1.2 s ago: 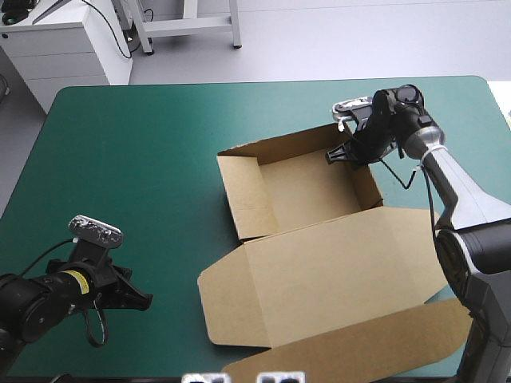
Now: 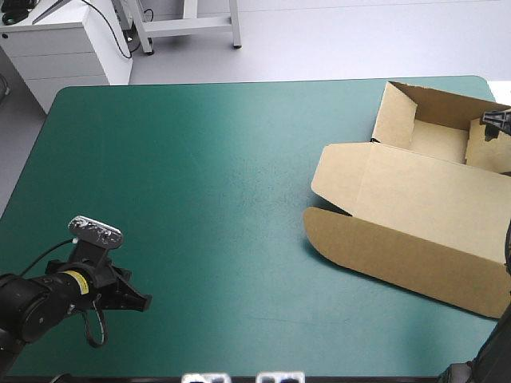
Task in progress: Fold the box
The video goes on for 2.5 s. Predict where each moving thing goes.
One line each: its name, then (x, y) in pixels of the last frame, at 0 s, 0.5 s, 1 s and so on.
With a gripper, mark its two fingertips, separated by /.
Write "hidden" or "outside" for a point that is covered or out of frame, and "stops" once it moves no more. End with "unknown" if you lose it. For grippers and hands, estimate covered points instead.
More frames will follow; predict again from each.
left gripper: (129, 274)/(149, 301) (129, 274)/(149, 301) (133, 276)/(153, 301) (135, 269)/(154, 296) (142, 271)/(158, 299) (148, 297)/(163, 321)
right gripper: (487, 140)/(503, 137) (500, 124)/(509, 128) (463, 99)/(479, 104) (413, 151)/(408, 172) (403, 229)/(391, 265) (410, 292)/(399, 339)

